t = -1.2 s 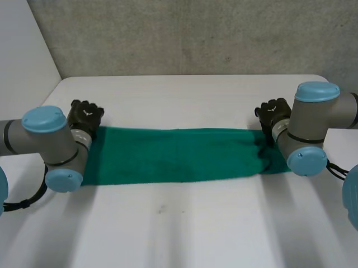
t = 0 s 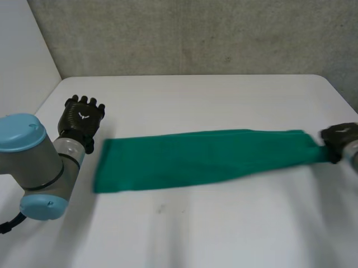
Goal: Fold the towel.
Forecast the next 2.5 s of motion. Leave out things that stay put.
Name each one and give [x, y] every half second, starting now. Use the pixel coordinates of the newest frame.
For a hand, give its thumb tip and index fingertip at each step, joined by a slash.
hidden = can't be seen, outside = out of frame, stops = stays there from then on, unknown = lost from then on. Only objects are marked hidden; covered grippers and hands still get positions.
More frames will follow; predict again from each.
green towel: [199, 158] [199, 162] [200, 166] [196, 168] [189, 169] [189, 174]
left robot hand: [89, 151]/[102, 107] [109, 146]/[121, 98] [129, 141]/[141, 90] [135, 141]/[146, 90] [132, 146]/[142, 94] [158, 185]/[159, 136]
right robot hand: [334, 161]/[325, 145] [292, 168]/[278, 141] [250, 176]/[231, 137] [216, 182]/[195, 142] [187, 189]/[166, 152] [203, 193]/[188, 155]

